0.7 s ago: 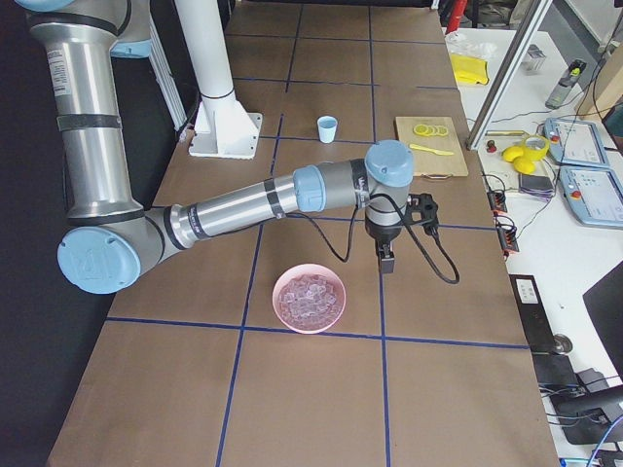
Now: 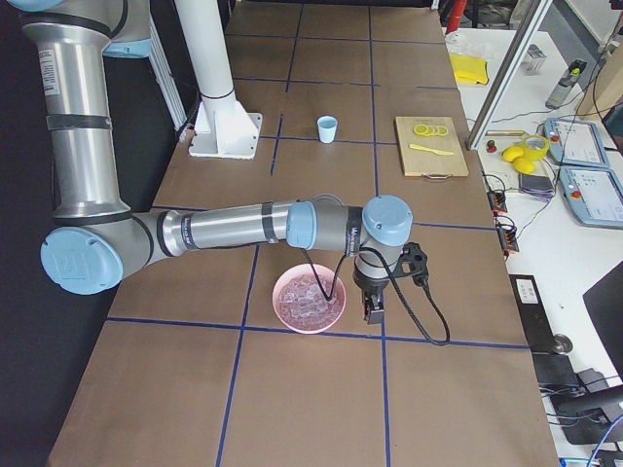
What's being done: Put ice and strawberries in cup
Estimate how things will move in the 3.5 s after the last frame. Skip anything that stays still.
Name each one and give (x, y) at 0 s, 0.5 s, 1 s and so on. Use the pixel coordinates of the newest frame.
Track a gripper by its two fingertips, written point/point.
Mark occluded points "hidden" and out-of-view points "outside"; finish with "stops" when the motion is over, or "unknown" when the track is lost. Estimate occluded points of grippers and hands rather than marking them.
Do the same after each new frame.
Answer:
robot's right gripper: (360, 281)/(368, 316) (356, 290)/(361, 325) (329, 308)/(333, 344) (321, 313)/(324, 349) (320, 314)/(324, 350) (326, 310)/(332, 345) (331, 308)/(338, 343) (331, 308)/(338, 342)

